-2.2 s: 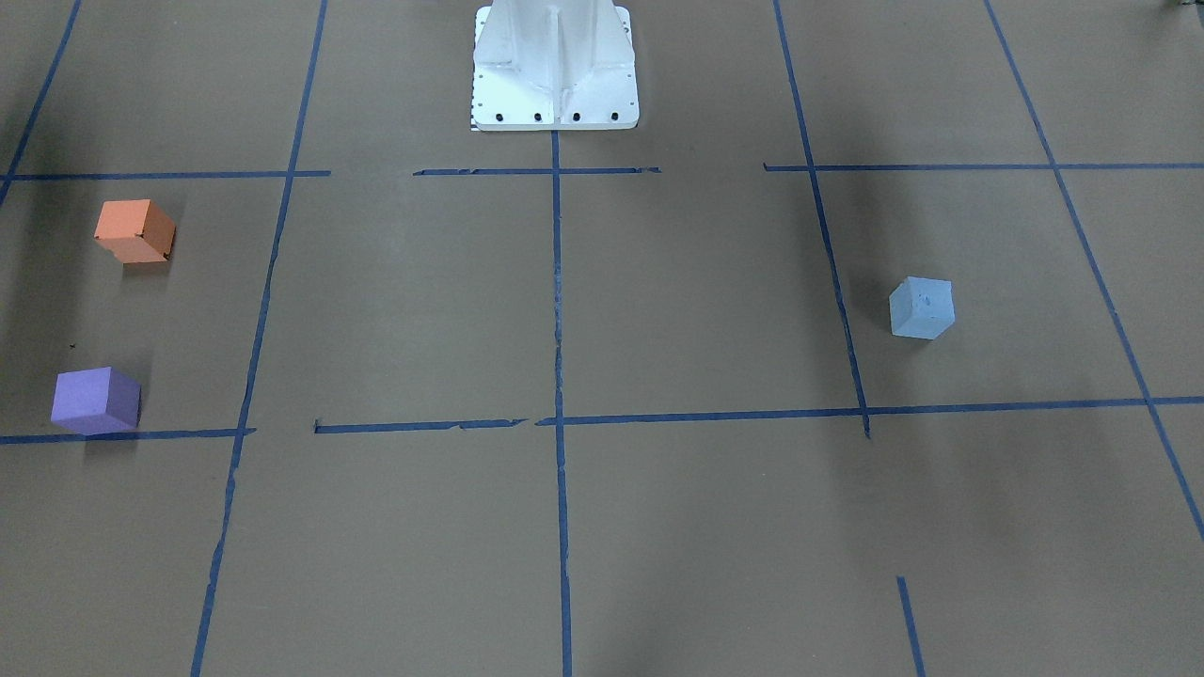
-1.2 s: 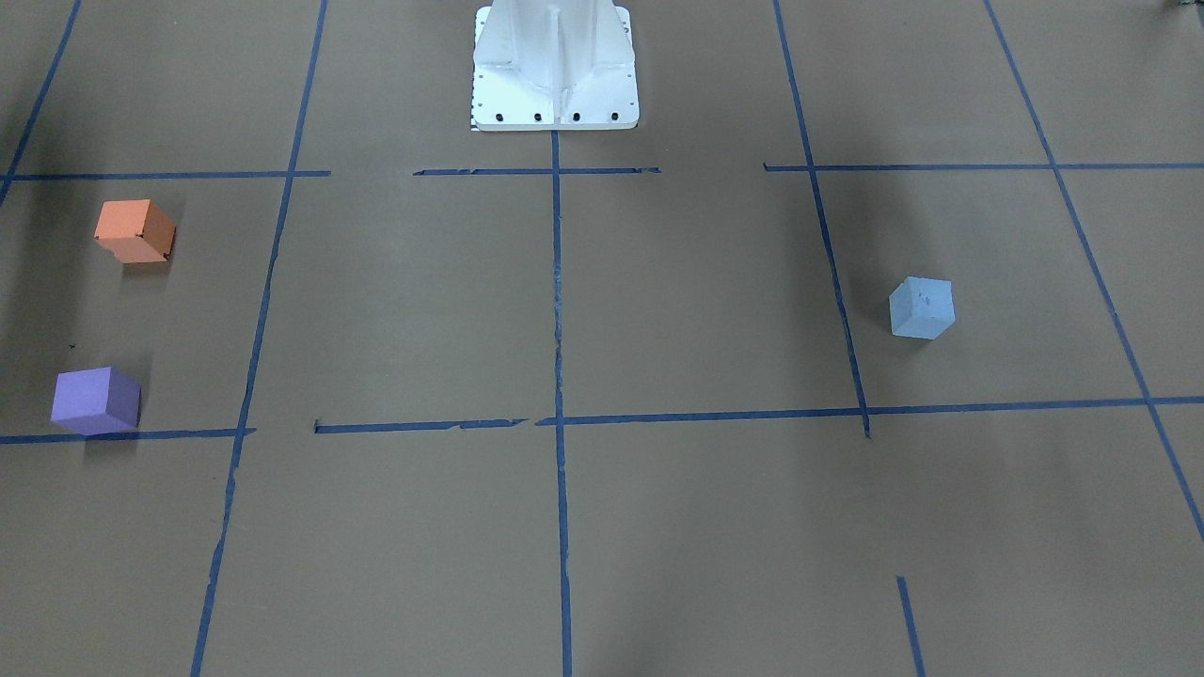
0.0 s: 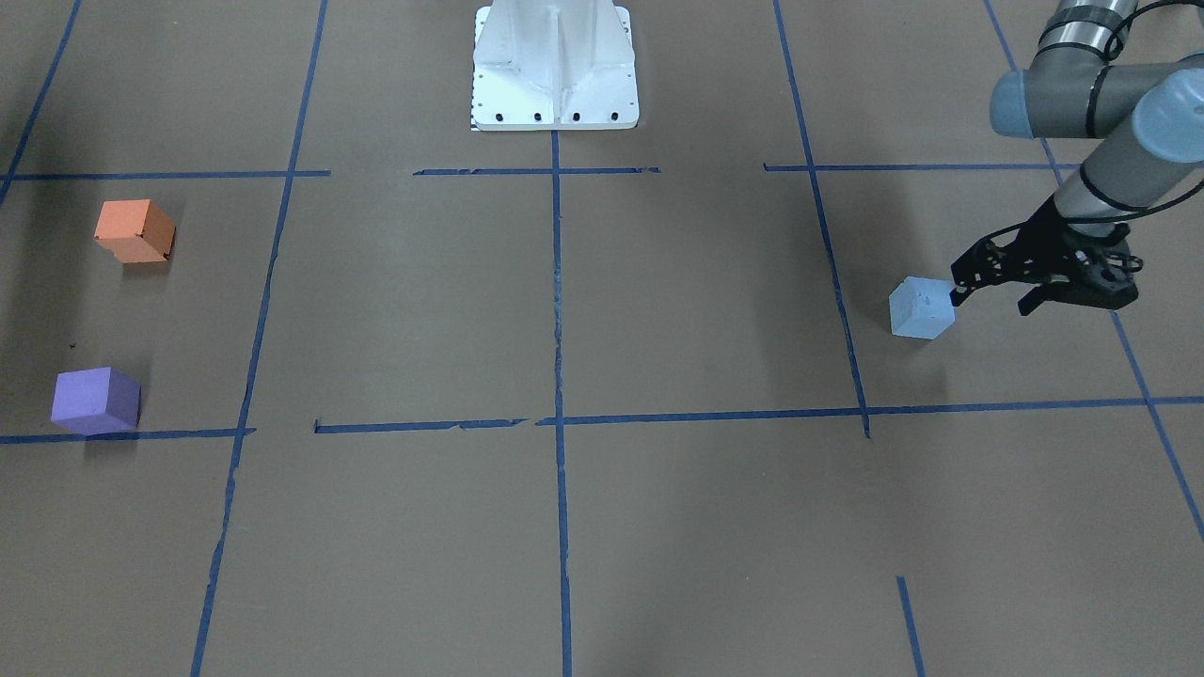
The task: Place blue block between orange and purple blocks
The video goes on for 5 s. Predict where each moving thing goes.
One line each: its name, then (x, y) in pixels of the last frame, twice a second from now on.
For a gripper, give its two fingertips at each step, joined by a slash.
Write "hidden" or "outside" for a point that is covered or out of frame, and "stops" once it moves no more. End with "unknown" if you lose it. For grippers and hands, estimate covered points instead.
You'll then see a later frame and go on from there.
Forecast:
light blue block: (922, 307) (920, 308) (918, 310) (811, 304) (675, 295) (573, 291) (553, 297) stops
robot's left gripper: (1004, 313)/(941, 305) (952, 309)/(892, 301) (943, 320)/(892, 315) (873, 339)/(837, 335) (679, 303)/(643, 301) (575, 304)/(540, 306) (587, 305)/(523, 309) (678, 297)/(608, 298) (927, 299)/(852, 290) outside/(1141, 242) outside
robot's right gripper: outside outside outside outside outside outside outside outside outside (123, 279)/(36, 301) (369, 258)/(290, 277)

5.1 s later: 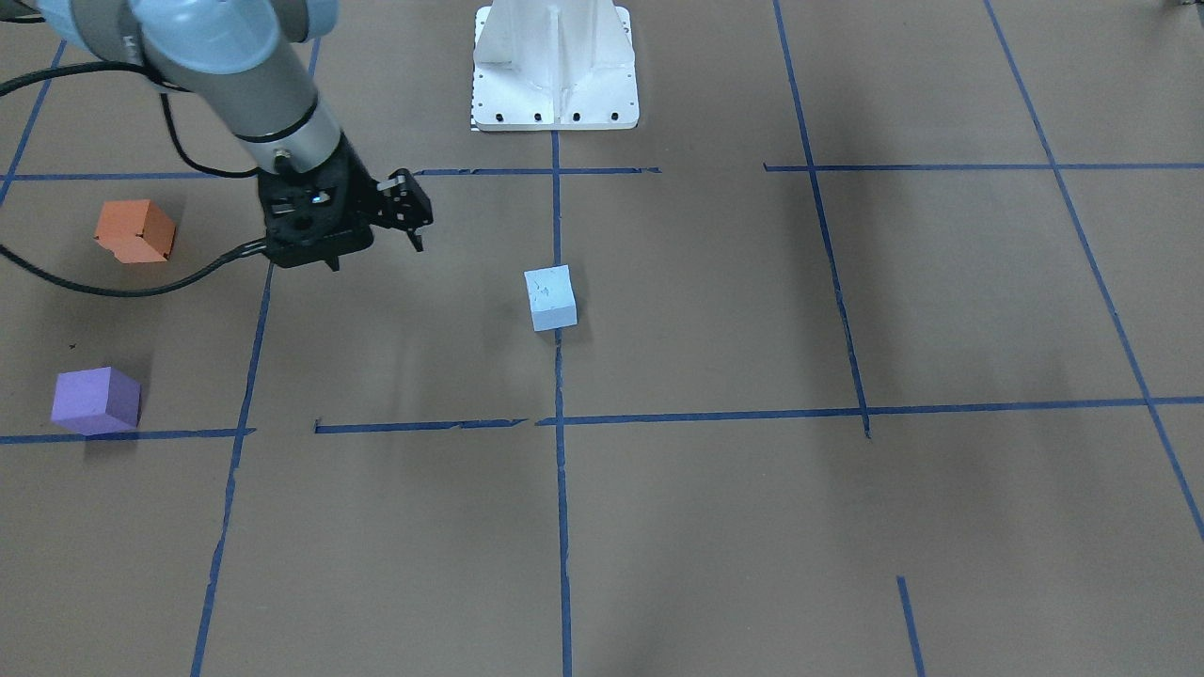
light blue block: (551, 297) (551, 297) (551, 297) (552, 299) (494, 303) (347, 309) (200, 316) (134, 315) (124, 312) stops
robot's right gripper: (413, 251)/(336, 269) (550, 265)/(479, 276) (589, 295)/(523, 305) (585, 304)/(524, 313) (560, 324)/(522, 329) (409, 357)/(369, 358) (210, 335)/(170, 338) (147, 315)/(107, 318) (137, 314)/(66, 319) (14, 312)/outside outside

